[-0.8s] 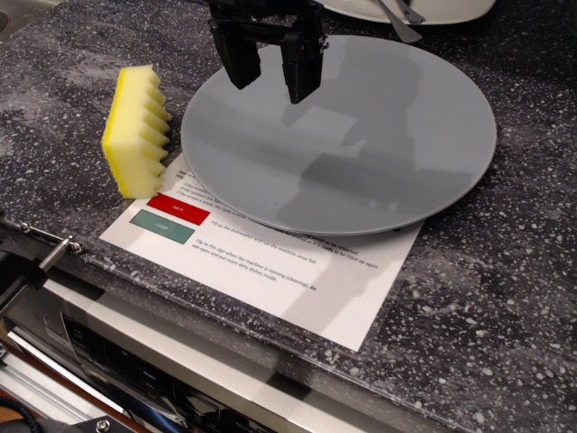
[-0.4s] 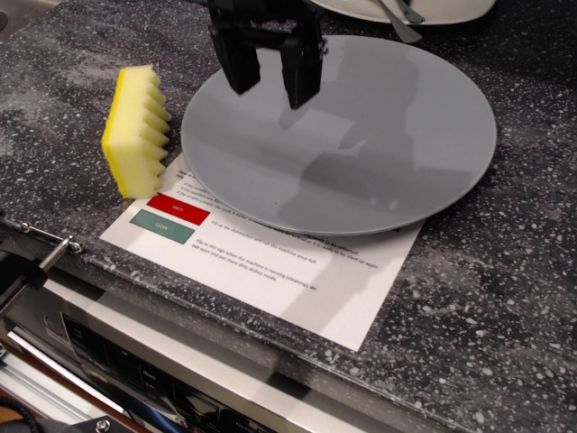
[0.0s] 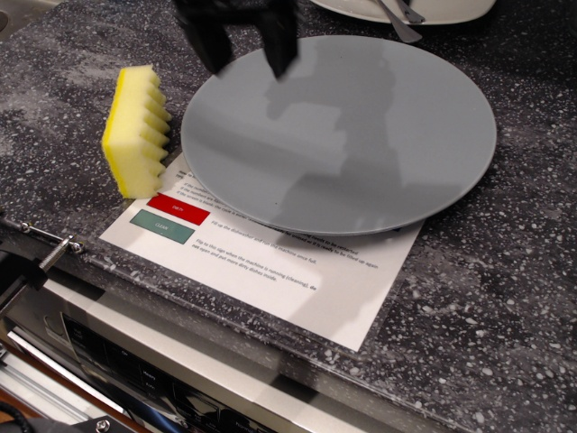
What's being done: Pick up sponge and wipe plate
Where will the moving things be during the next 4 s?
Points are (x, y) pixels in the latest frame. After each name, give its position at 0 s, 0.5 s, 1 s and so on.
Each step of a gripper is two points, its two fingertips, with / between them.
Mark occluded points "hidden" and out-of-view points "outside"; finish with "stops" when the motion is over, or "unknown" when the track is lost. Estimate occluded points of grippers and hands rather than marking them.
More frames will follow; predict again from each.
yellow sponge: (137, 132) (137, 132) (137, 132) (137, 132) (142, 132) (184, 111) (244, 107) (268, 124) (331, 136)
black robot gripper: (215, 73)/(279, 78) (159, 48)/(223, 57) (105, 51)/(170, 62) (88, 91)/(153, 101) (108, 116)/(161, 125) (158, 101)/(201, 107) (220, 96)/(258, 101) (248, 114)/(282, 116) (310, 129)/(345, 130)

